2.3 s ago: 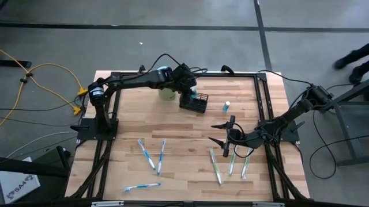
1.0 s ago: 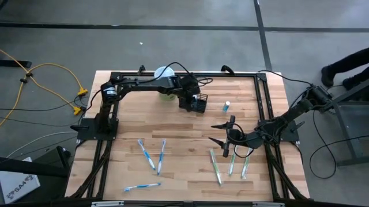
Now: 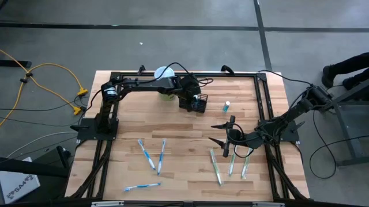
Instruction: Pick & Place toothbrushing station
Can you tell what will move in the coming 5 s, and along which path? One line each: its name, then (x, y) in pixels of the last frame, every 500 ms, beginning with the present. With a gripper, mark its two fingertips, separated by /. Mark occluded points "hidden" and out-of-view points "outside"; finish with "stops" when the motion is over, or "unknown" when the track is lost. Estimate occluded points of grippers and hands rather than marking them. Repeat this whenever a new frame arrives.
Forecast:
robot's left gripper: (196, 98)/(197, 100) (196, 97)/(196, 100) (195, 98)/(196, 101) (196, 99)/(196, 102) (197, 98)/(197, 102) (196, 98)/(197, 102) (197, 97)/(198, 101) (198, 94)/(199, 98) (199, 95)/(200, 99) (193, 110)/(193, 115) (185, 115)/(185, 120)

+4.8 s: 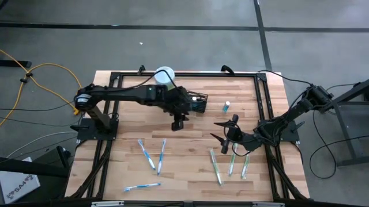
robot's left gripper: (188, 115)/(188, 120) (179, 115)/(179, 120) (171, 122)/(171, 127) (168, 123)/(168, 128) (167, 125)/(168, 130) (168, 125)/(168, 130) (168, 125)/(168, 130) (168, 125)/(168, 130) (168, 126)/(168, 131) (167, 129)/(167, 134) (167, 129)/(167, 134)
robot's right gripper: (210, 134)/(213, 124) (211, 130)/(215, 121) (210, 127)/(215, 119) (216, 113)/(221, 106) (225, 100)/(231, 94) (227, 102)/(234, 98) (229, 100)/(235, 98) (225, 104)/(232, 100) stops

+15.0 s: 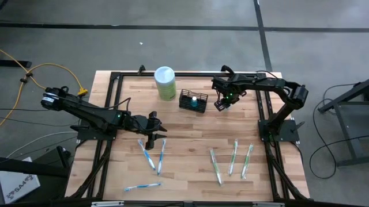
robot's right gripper: (227, 105)/(230, 103) (226, 103)/(228, 101) (222, 96)/(224, 94) (213, 90)/(215, 89) (199, 88)/(201, 86) (197, 91)/(199, 89) (197, 92)/(199, 89) (195, 94)/(197, 91) (194, 94)/(195, 92) (194, 93)/(195, 90) (193, 95)/(194, 93)

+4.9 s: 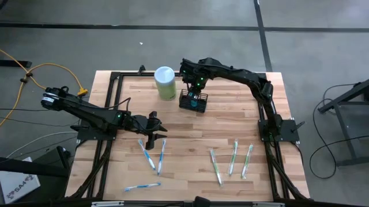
robot's right gripper: (193, 93)/(195, 91) (193, 98)/(194, 96) (192, 98)/(193, 95) (192, 98)/(193, 96) (192, 102)/(193, 99) (192, 102)/(193, 99) (192, 102)/(193, 99) (192, 102)/(193, 98) (191, 98)/(192, 95) (192, 92)/(193, 88) (199, 102)/(201, 98)

